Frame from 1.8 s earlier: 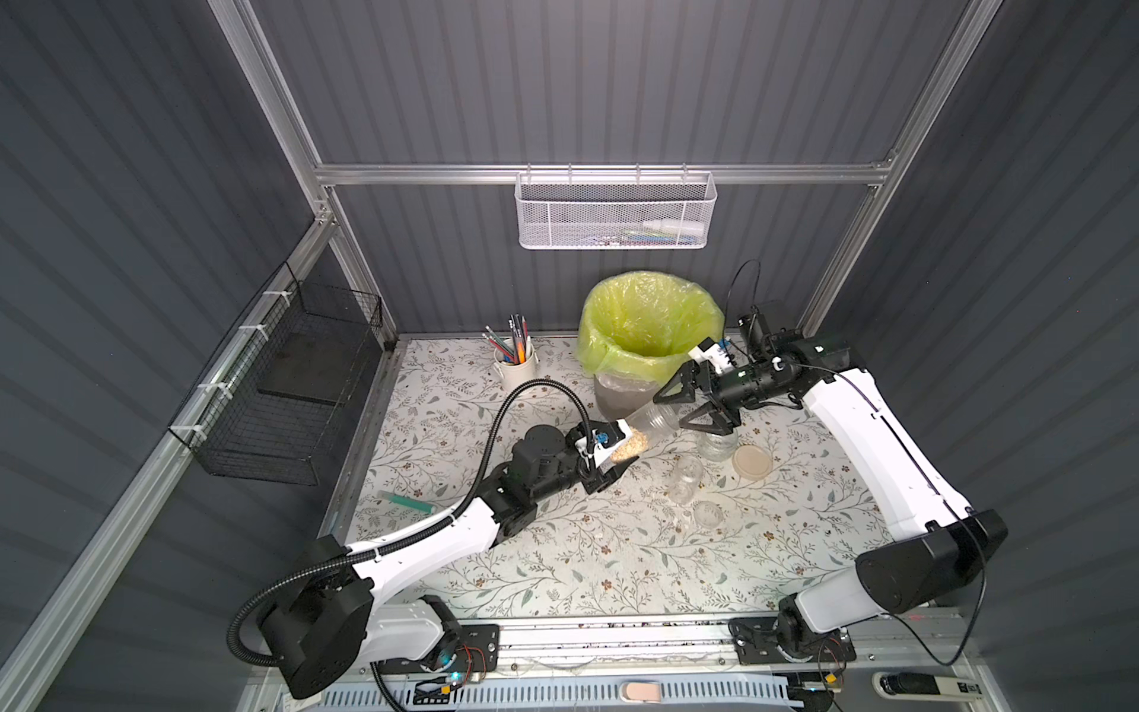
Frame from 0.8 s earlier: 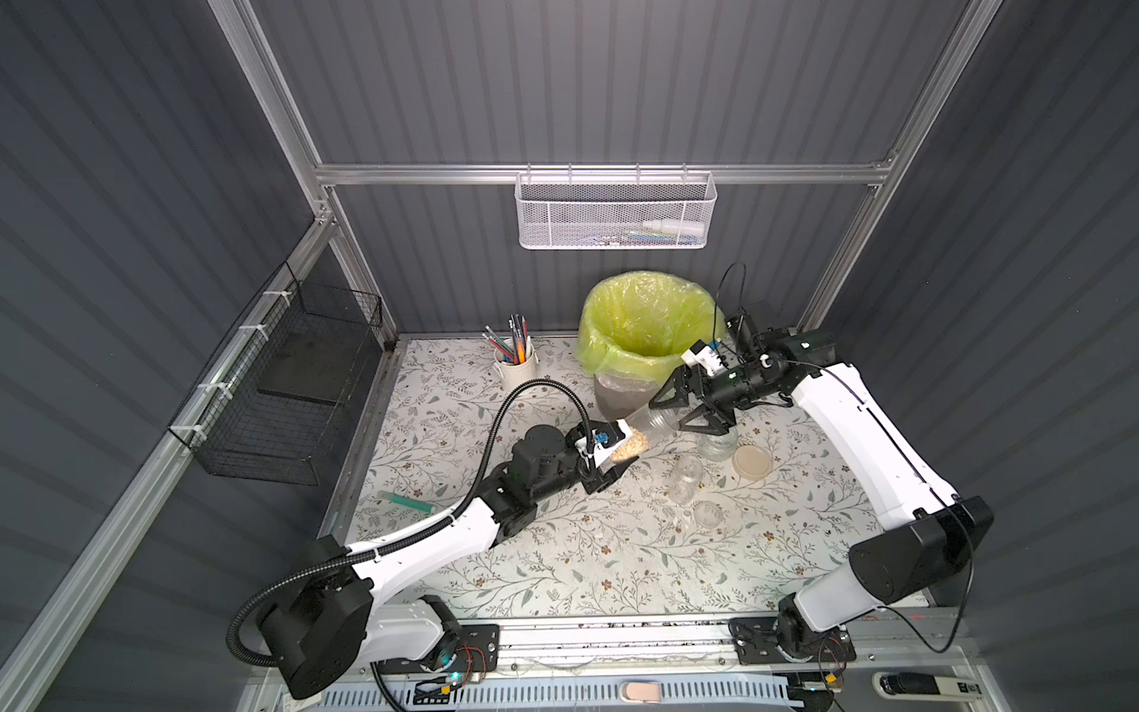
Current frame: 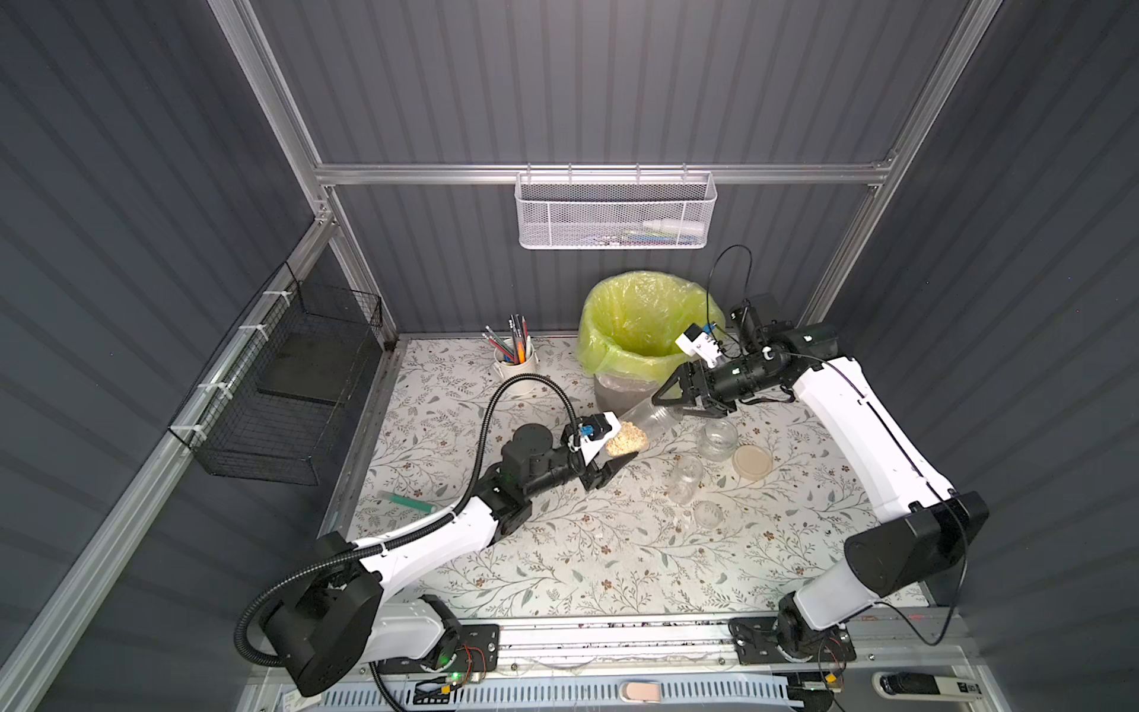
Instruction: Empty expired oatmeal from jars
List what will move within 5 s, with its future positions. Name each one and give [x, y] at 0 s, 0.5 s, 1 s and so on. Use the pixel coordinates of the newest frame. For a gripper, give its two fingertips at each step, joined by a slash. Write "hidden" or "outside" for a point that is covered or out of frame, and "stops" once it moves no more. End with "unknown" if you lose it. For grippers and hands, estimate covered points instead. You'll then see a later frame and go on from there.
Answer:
clear oatmeal jar: [639, 427] [635, 422] [603, 425] [577, 433] [552, 441] [545, 445] [545, 445] [546, 445] [553, 431] [565, 411] [595, 384]
clear jar lid: [667, 409] [664, 401] [675, 418] [646, 474] [621, 522] stops
left gripper: [618, 424]/[637, 452] [609, 418]/[632, 449] [582, 425]/[607, 450] [557, 437]/[585, 456] [534, 448]/[565, 461] [528, 452]/[558, 464] [527, 452]/[557, 465] [528, 452]/[558, 465] [533, 440]/[564, 452] [544, 421]/[575, 434] [575, 391]/[604, 408]
right gripper: [651, 401]/[678, 411] [650, 388]/[671, 393] [658, 422]/[683, 429] [633, 469]/[654, 489] [608, 510]/[626, 541] [600, 514]/[615, 545] [598, 514]/[613, 545] [595, 516]/[609, 546] [601, 502]/[616, 532] [610, 478]/[626, 507] [627, 426]/[644, 452]

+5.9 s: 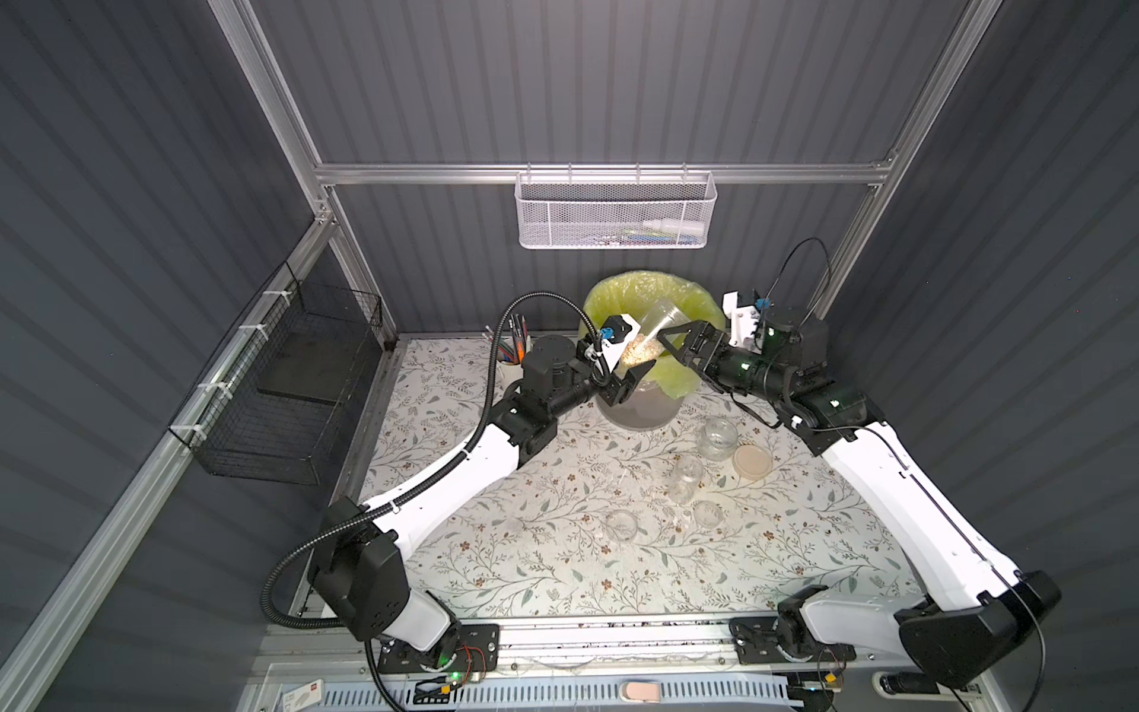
clear oatmeal jar: [650, 336] [656, 334] [658, 331] [654, 328] [647, 324] [640, 319] [636, 316] stops
left gripper: [632, 336]/[655, 361] [640, 330]/[662, 357] [642, 327]/[663, 353] [638, 323]/[658, 349] [634, 317]/[649, 342] [630, 310]/[639, 336] [628, 305]/[636, 331] [628, 300]/[638, 328] [628, 295]/[639, 326] [633, 287]/[646, 320] [633, 284]/[647, 320]
right gripper: [658, 335]/[676, 352] [647, 309]/[678, 345] [645, 303]/[675, 343] [642, 298]/[670, 340] [641, 294]/[664, 340] [639, 290]/[657, 340] [638, 288]/[653, 341] stops

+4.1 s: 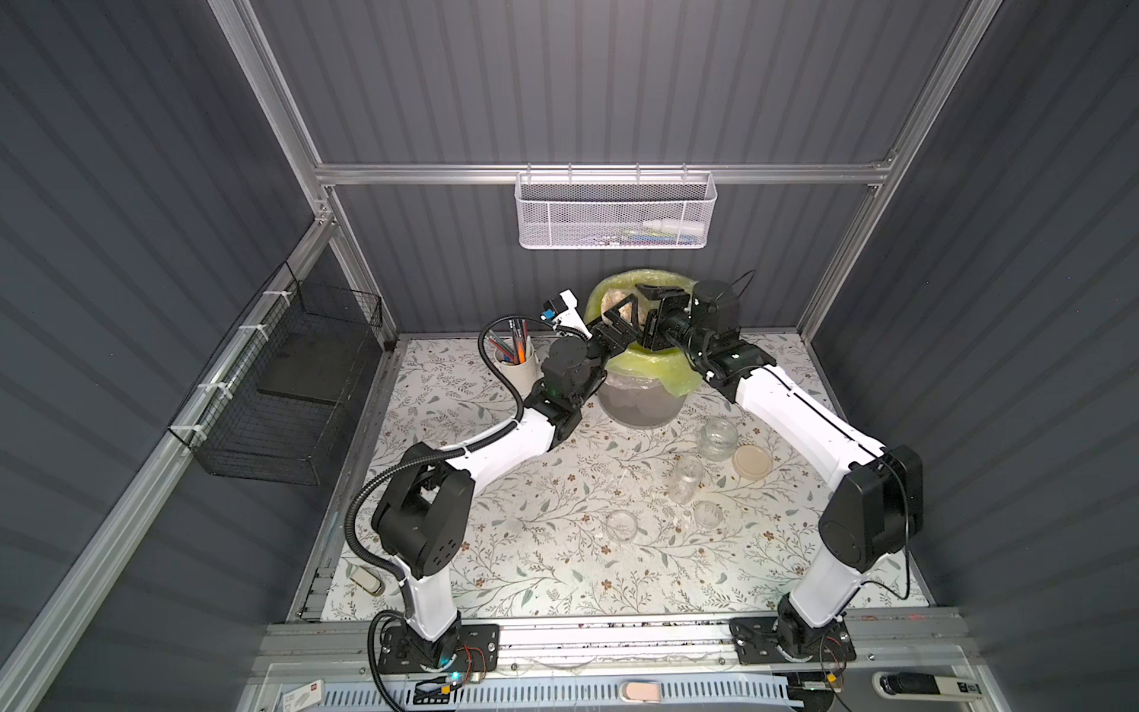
left gripper: [630, 294]/[641, 324] [634, 285]/[648, 319] [632, 284]/[647, 320] [633, 283]/[647, 320] [635, 281]/[648, 319] [636, 279]/[646, 316] [637, 277]/[645, 314] [638, 275]/[647, 313] [642, 275]/[651, 313] [651, 279]/[654, 317] [659, 285]/[655, 320]
right gripper: [637, 285]/[648, 344] [635, 283]/[648, 344] [636, 284]/[648, 345] [638, 284]/[648, 345] [639, 281]/[648, 345] [644, 280]/[647, 349] [650, 282]/[647, 350] [657, 287]/[654, 347] [680, 290]/[673, 346] [719, 298]/[706, 351] [749, 306]/[732, 357]

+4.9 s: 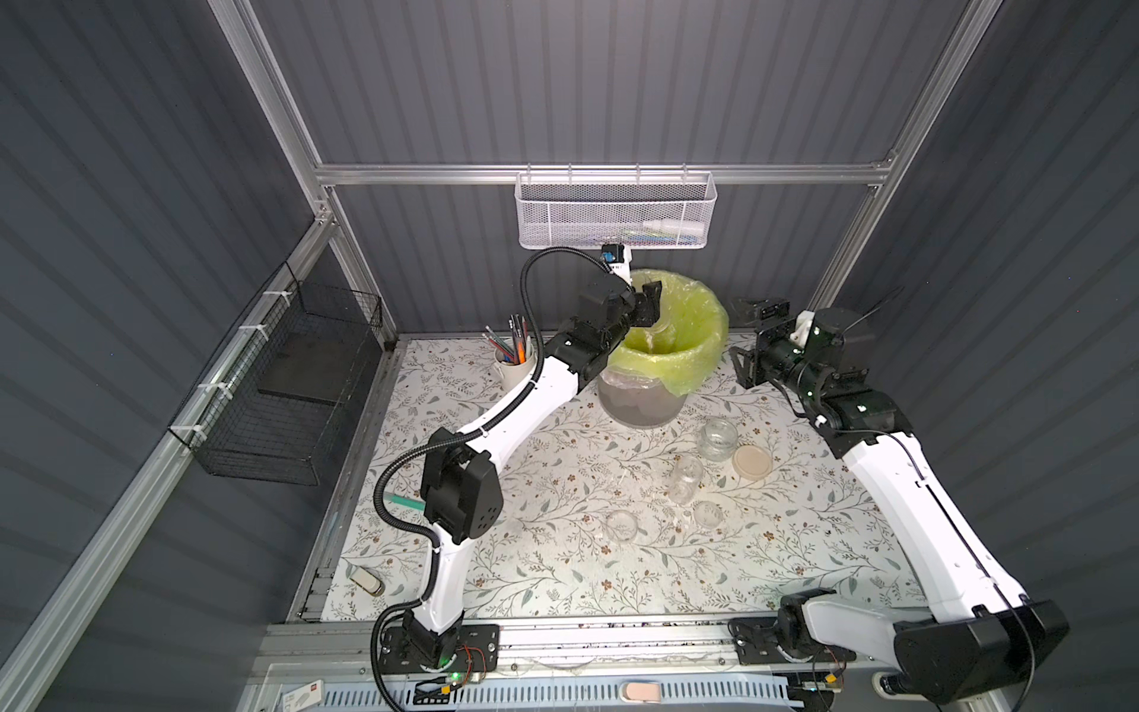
clear oatmeal jar: [651, 319] [647, 325] [644, 329] [643, 328] [641, 324] [641, 296] [632, 302] [631, 324] [621, 352] [608, 379] [595, 407]
left gripper: [658, 281]/[657, 320] [663, 298]/[648, 320] [667, 310]/[640, 320] [667, 304]/[637, 317] [666, 303]/[634, 313] [656, 273]/[647, 312] [634, 273]/[637, 317] [626, 294]/[631, 339] [600, 323]/[608, 367] [570, 354]/[580, 396] [540, 384]/[552, 425]
right gripper: [751, 304]/[731, 356] [741, 313]/[732, 361] [729, 321]/[731, 365] [708, 322]/[721, 363] [707, 320]/[719, 361] [705, 307]/[706, 351] [665, 300]/[667, 346] [640, 298]/[640, 348] [623, 318]/[628, 365] [609, 344]/[619, 384] [594, 370]/[610, 404]

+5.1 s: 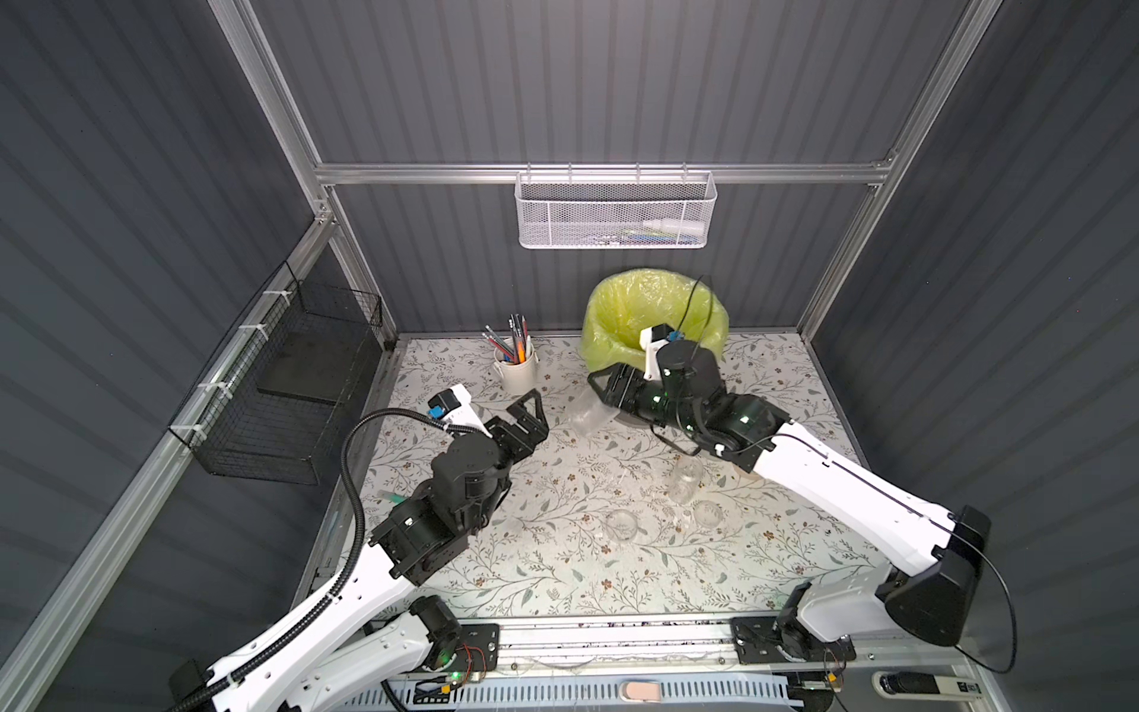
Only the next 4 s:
clear oatmeal jar: [593, 413] [593, 433] [593, 453] [594, 462] stops
left gripper: [534, 390]/[546, 431] [511, 405]/[495, 438] [488, 419]/[444, 446] [475, 425]/[420, 448] [469, 424]/[414, 446] [468, 427]/[415, 445] [483, 434]/[434, 443] [487, 429]/[439, 436] [486, 427]/[438, 433]
right gripper: [591, 376]/[609, 408] [585, 409]/[609, 427] [579, 442]/[609, 446] [579, 461]/[613, 457] [584, 470]/[619, 462] [598, 473]/[638, 464] [679, 443]/[726, 445] [759, 419]/[803, 428] [769, 424]/[810, 427]

